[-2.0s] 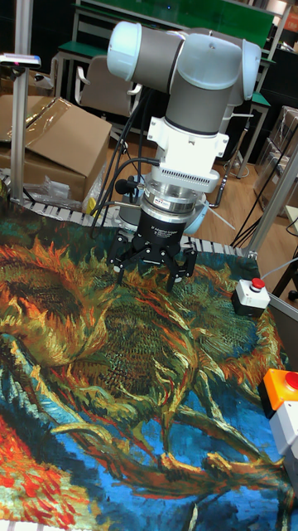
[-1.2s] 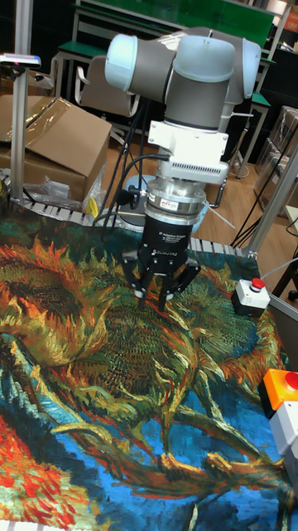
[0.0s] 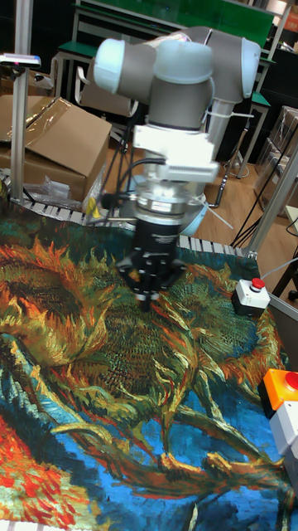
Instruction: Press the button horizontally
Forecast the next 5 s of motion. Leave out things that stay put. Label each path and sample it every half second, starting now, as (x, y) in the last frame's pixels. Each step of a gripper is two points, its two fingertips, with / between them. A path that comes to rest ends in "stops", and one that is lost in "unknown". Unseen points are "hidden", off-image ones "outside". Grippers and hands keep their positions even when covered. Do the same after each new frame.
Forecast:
black two-finger gripper: (142, 311)/(147, 311) (122, 303)/(127, 304) (104, 302)/(109, 302) (83, 302)/(87, 302) (70, 305)/(75, 306) (68, 310)/(73, 311) (66, 316)/(70, 317) (59, 321)/(64, 322) (50, 326)/(54, 326) (31, 327)/(36, 328) (18, 331)/(22, 332)

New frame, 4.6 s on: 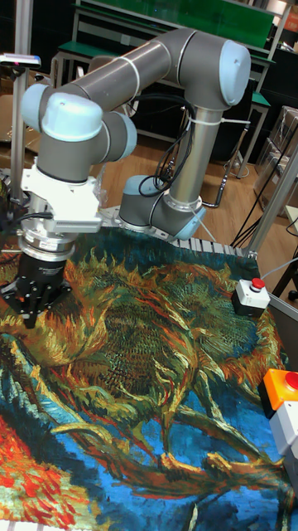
black two-finger gripper: (27, 328)/(32, 328) (16, 332)/(20, 333) (5, 336)/(8, 337) outside outside outside outside outside outside outside outside

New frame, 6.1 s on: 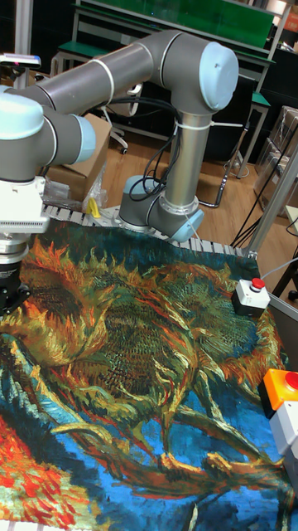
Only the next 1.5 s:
black two-finger gripper: outside outside (18, 332)/(22, 333) (25, 331)/(29, 331)

